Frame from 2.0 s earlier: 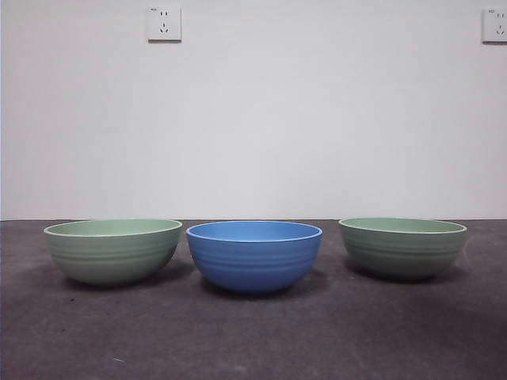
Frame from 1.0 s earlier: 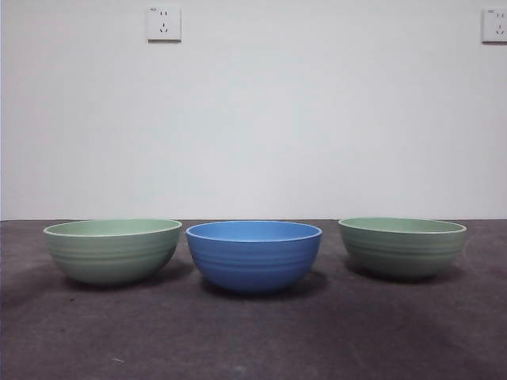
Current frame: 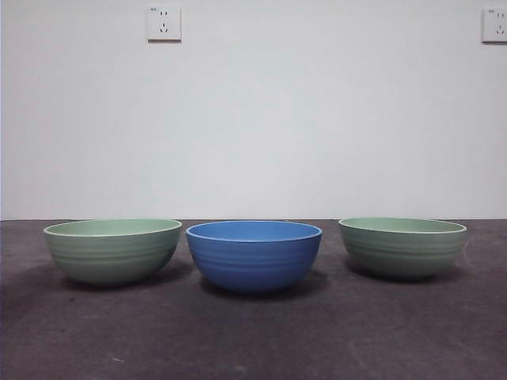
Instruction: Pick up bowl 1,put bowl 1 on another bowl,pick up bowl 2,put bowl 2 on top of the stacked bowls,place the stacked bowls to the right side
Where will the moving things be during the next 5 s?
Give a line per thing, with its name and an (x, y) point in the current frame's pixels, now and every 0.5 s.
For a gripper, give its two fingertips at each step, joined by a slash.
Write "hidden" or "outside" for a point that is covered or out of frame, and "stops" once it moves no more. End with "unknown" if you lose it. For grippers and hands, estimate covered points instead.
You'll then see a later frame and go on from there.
green ribbed bowl: (402, 249) (402, 249) (402, 249) (402, 249) (402, 249) (402, 244) (374, 202) (299, 111) (258, 211) (261, 229) (253, 238)
right gripper: outside outside outside (451, 102)/(505, 131) (425, 184)/(501, 213) (434, 226)/(475, 241) (423, 199)/(433, 203) (350, 109)/(360, 114) (303, 203)/(317, 207) (288, 194)/(326, 205) (295, 98)/(333, 113)

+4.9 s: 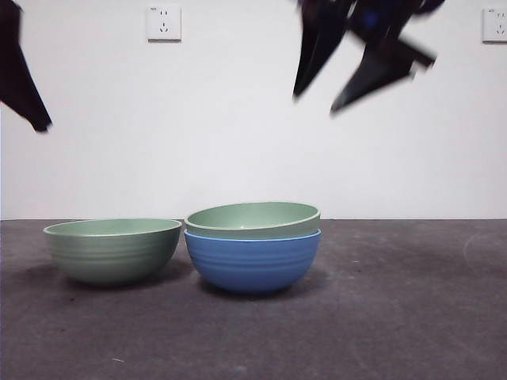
green ribbed bowl: (253, 238) (253, 238) (253, 238) (253, 238) (253, 238) (254, 238) (254, 238) (254, 238) (254, 238) (257, 240) (318, 175)
green ribbed bowl: (113, 252) (112, 252) (100, 245) (149, 167) (223, 202) (254, 218) (255, 219) (255, 219) (255, 219) (258, 222) (321, 161)
blue ribbed bowl: (253, 257) (253, 257) (253, 257) (253, 257) (253, 257) (254, 257) (254, 257) (254, 257) (254, 257) (255, 256) (315, 190)
left gripper: (44, 130)/(0, 146) (82, 230)/(12, 244) (58, 240)/(50, 243) (106, 162)/(100, 165) (177, 195)/(172, 197) (221, 201)/(196, 206) (227, 169)/(189, 177) outside outside outside outside
right gripper: (295, 98)/(333, 113) outside outside outside outside outside outside (279, 175)/(350, 196) (285, 217)/(330, 241) (300, 228)/(324, 240) (357, 169)/(377, 179)

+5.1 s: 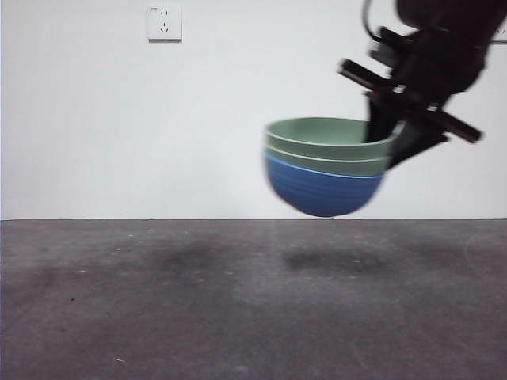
green ribbed bowl: (327, 166) (395, 219) (401, 226) (397, 229) stops
green ribbed bowl: (330, 152) (396, 203) (402, 213) (397, 216) stops
blue ribbed bowl: (324, 180) (394, 230) (398, 236) (396, 242) stops
right gripper: (365, 161)/(385, 170) (431, 211)/(452, 219) (433, 221)/(460, 239) (418, 209)/(465, 230) (432, 109)/(492, 137) outside outside outside outside outside outside

